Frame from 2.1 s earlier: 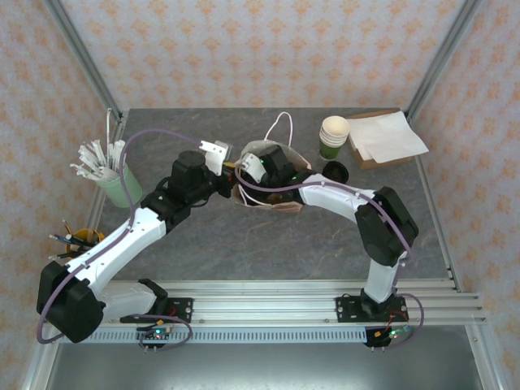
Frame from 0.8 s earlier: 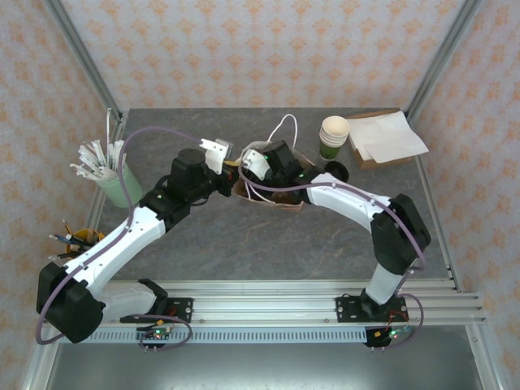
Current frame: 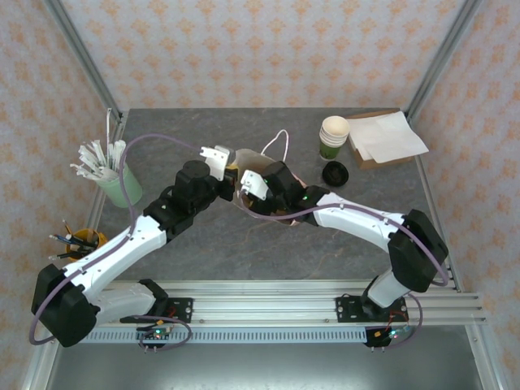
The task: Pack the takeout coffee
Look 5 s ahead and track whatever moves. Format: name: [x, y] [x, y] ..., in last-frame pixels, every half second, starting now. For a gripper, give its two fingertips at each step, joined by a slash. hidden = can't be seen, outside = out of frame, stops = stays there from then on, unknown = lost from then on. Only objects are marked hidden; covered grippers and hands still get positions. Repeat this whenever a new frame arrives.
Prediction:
printed paper bag: [271, 187] [270, 192] [271, 199] [267, 197] [262, 192] [254, 186] [248, 181] [250, 182] [255, 183] [261, 184] [260, 181]
robot's left gripper: [236, 167]/[236, 167] [236, 170]/[236, 170] [235, 186]/[235, 186] [234, 196]/[235, 196] [229, 193]/[229, 193] [228, 192]/[229, 193] [224, 189]/[225, 189] [228, 190]/[228, 190] [239, 191]/[239, 191] stops
robot's right gripper: [254, 200]/[264, 177] [254, 211]/[262, 187] [256, 201]/[268, 180] [257, 203]/[273, 185] [239, 191]/[257, 176] [227, 184]/[246, 172] [220, 177]/[240, 166] [231, 186]/[251, 175] [232, 188]/[252, 178] [239, 194]/[259, 184] [237, 199]/[256, 189]

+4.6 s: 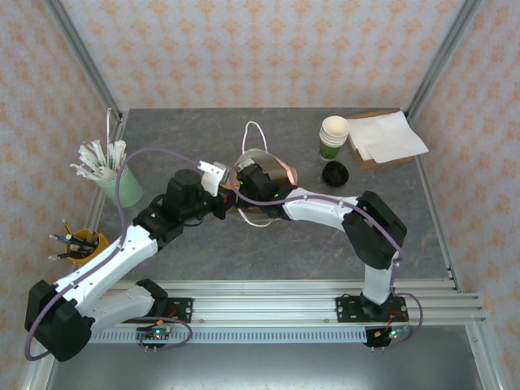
printed paper bag: [262, 184] [260, 180] [258, 176] [256, 173] [255, 170] [259, 170] [266, 173] stops
robot's left gripper: [238, 191]/[238, 191] [237, 193]/[237, 193] [234, 189]/[234, 189] [231, 184]/[231, 184] [229, 181]/[230, 181] [230, 176]/[230, 176] [237, 164]/[237, 164] [237, 155]/[237, 155] [240, 154]/[242, 154] [238, 153]/[242, 153] [234, 153]/[242, 152]

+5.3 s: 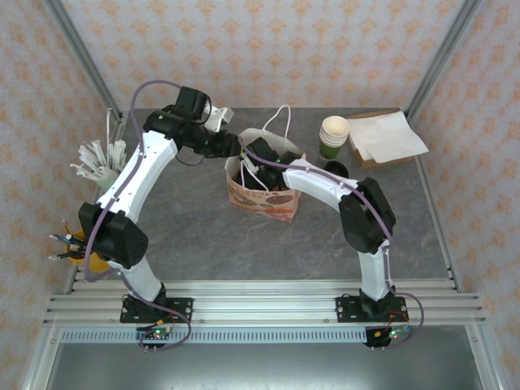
white wrapped straw: [108, 145] [108, 145] [108, 145] [108, 145] hidden [108, 145] [108, 145] [134, 122] [176, 84] [209, 106] [239, 143]
robot's left gripper: [235, 153]/[242, 152] [237, 155]/[239, 155] [234, 154]/[234, 154] [229, 153]/[234, 153] [192, 119]/[224, 117] [80, 135]/[111, 117] [95, 120]/[122, 116] [110, 115]/[110, 115] [132, 35]/[133, 35] [275, 80]/[275, 80] [265, 110]/[285, 114]
robot's right gripper: [240, 192]/[263, 180] [240, 184]/[265, 173] [242, 168]/[268, 159] [249, 138]/[279, 131] [292, 87]/[329, 92] [302, 83]/[338, 90] [294, 89]/[331, 90] [298, 83]/[336, 83] [348, 83]/[384, 95] [367, 106]/[396, 126] [389, 139]/[407, 164]

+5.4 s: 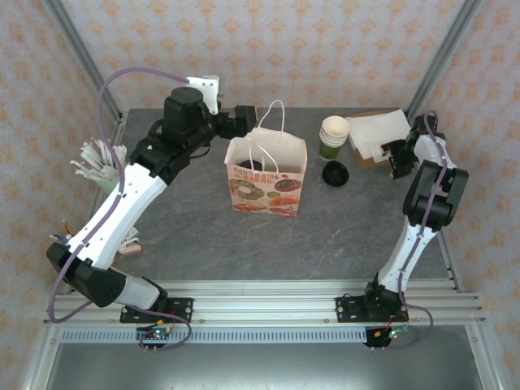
white napkin: [388, 136] [385, 130] [384, 129] [382, 129] [362, 114] [328, 107] [298, 120] [282, 132] [266, 145] [267, 150] [267, 155]
robot's left gripper: [219, 106]/[251, 108] [205, 114]/[238, 111] [206, 113]/[239, 111] [209, 111]/[241, 109] [229, 95]/[259, 106] [265, 92]/[279, 119] [235, 92]/[253, 119] [217, 110]/[237, 133] [204, 112]/[227, 133] [199, 122]/[223, 140] [181, 120]/[212, 134]
robot's right gripper: [384, 155]/[391, 172] [387, 148]/[390, 161] [385, 142]/[388, 157] [386, 146]/[387, 147] [387, 110]/[387, 110] [336, 79]/[337, 80] [289, 91]/[289, 91] [276, 101]/[276, 102] [277, 126]/[277, 126] [270, 154]/[270, 154] [265, 144]/[280, 149]

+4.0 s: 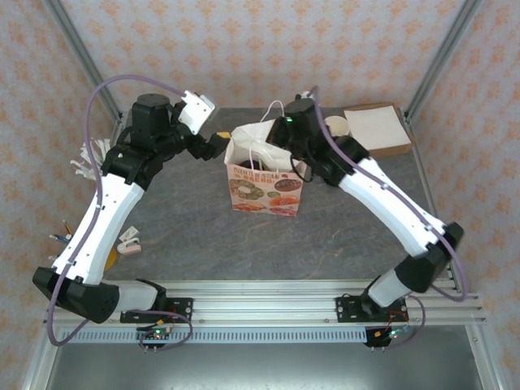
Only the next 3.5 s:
white napkin: [266, 145] [267, 150] [267, 155] stops
robot's left gripper: [204, 112]/[227, 134] [199, 122]/[223, 140] [180, 120]/[211, 133] [144, 172]/[175, 172] [143, 174]/[172, 173] [138, 172]/[167, 170] [135, 178]/[165, 176] [164, 183]/[192, 183]
robot's right gripper: [277, 127]/[277, 127] [270, 154]/[270, 154] [265, 144]/[280, 148] [367, 150]/[396, 168] [363, 180]/[389, 193] [353, 177]/[381, 184] stops

